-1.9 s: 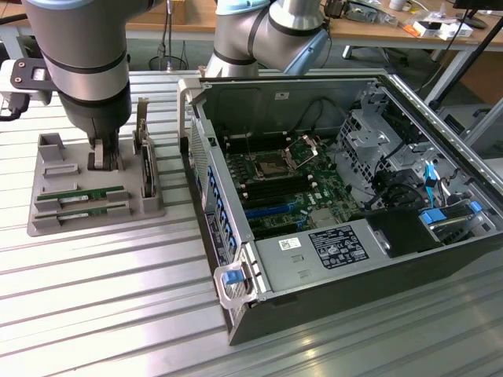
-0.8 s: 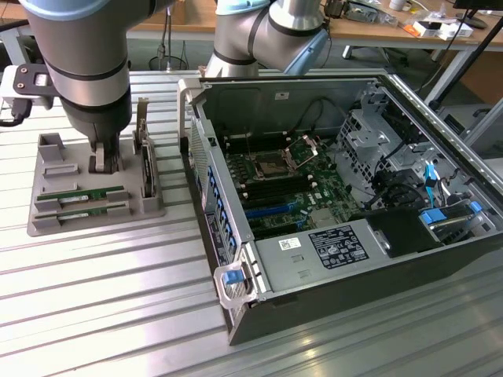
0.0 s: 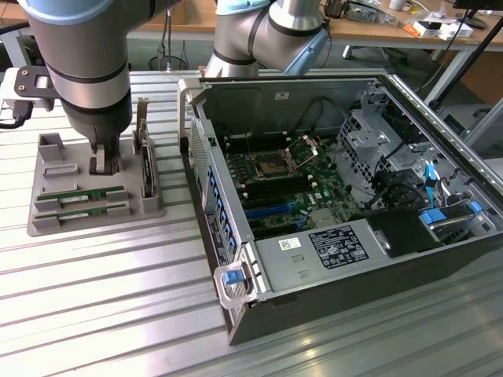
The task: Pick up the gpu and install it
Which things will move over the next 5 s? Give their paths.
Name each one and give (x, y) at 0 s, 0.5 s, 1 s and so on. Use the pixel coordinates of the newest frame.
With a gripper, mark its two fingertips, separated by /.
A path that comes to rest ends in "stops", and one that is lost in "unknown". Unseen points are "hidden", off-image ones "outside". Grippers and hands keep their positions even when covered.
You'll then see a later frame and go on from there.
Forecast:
gripper: (112, 157)/(111, 168) (112, 157)/(111, 169) (112, 158)/(111, 170) (111, 164)/(111, 175) (112, 180)/(111, 191) (111, 184)/(110, 194) (107, 185)/(105, 196) (104, 187)/(103, 197) stops

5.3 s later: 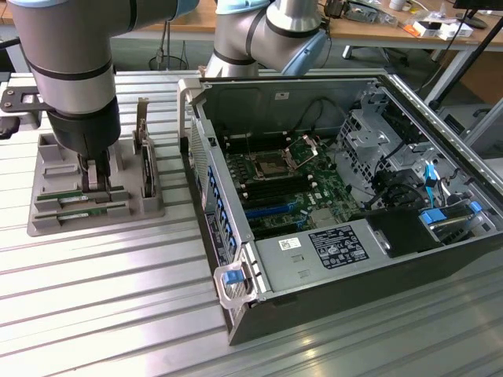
gripper: (103, 188)/(103, 199) (103, 189)/(103, 199) (102, 190)/(103, 201) (101, 192)/(101, 202) (99, 193)/(99, 203) (97, 192)/(98, 202) (91, 194)/(91, 204) (88, 197)/(88, 207) (88, 199)/(88, 209) stops

